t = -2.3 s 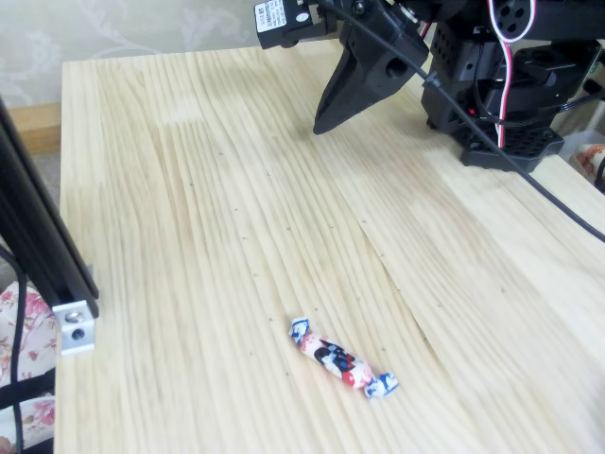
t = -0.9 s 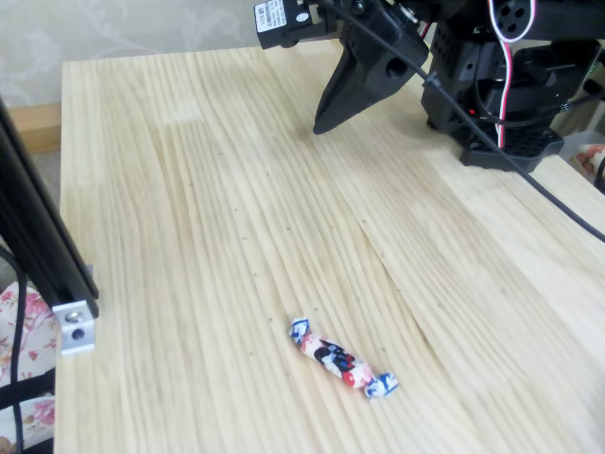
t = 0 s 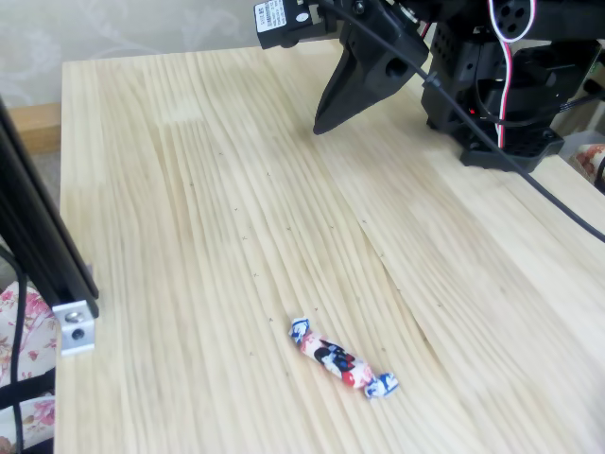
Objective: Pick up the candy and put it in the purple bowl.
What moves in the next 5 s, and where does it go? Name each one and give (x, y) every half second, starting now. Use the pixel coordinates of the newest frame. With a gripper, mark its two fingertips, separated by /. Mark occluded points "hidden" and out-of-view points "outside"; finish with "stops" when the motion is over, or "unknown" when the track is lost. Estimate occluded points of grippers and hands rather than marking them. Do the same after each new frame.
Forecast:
black robot gripper: (315, 128)/(317, 132) (316, 131)/(318, 137) (314, 131)/(317, 137) (306, 125)/(310, 131) (278, 138)/(283, 146) (236, 164)/(242, 174) (251, 228)/(267, 235) (279, 302)/(308, 304) (302, 342)/(334, 327) (324, 382)/(359, 350) (331, 392)/(363, 356)

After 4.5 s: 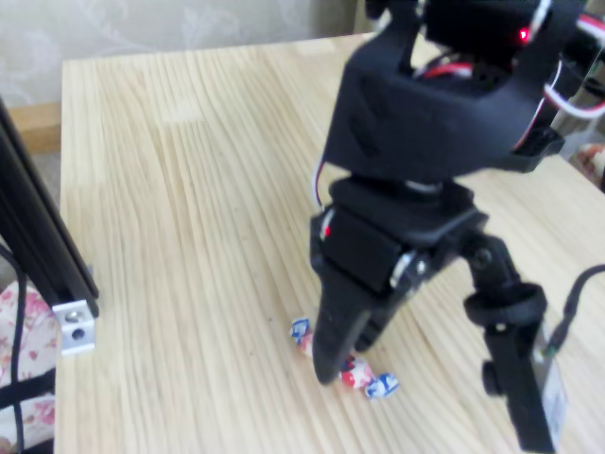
wrapped candy: (340, 360) (340, 360) (344, 355) (348, 350) (328, 311) hidden hidden hidden hidden hidden hidden
black robot gripper: (324, 382)/(359, 350) (331, 392)/(363, 356) (338, 381)/(363, 352) (345, 370)/(363, 348) (315, 324)/(342, 314) outside outside outside outside outside outside

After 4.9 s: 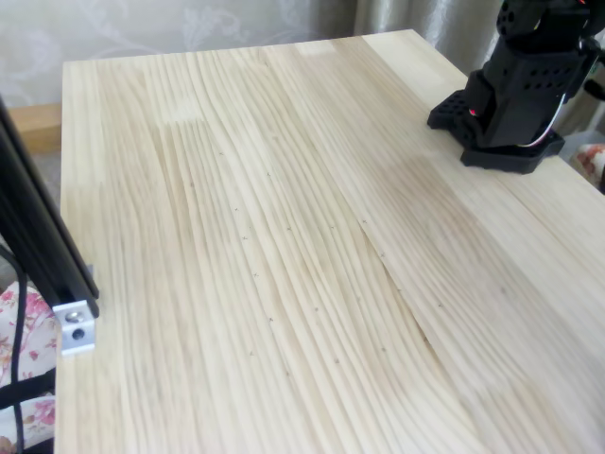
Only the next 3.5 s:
black robot gripper: outside outside outside outside (276, 78)/(280, 86) (294, 92)/(297, 99) (310, 108)/(313, 114) (317, 120)/(320, 126)

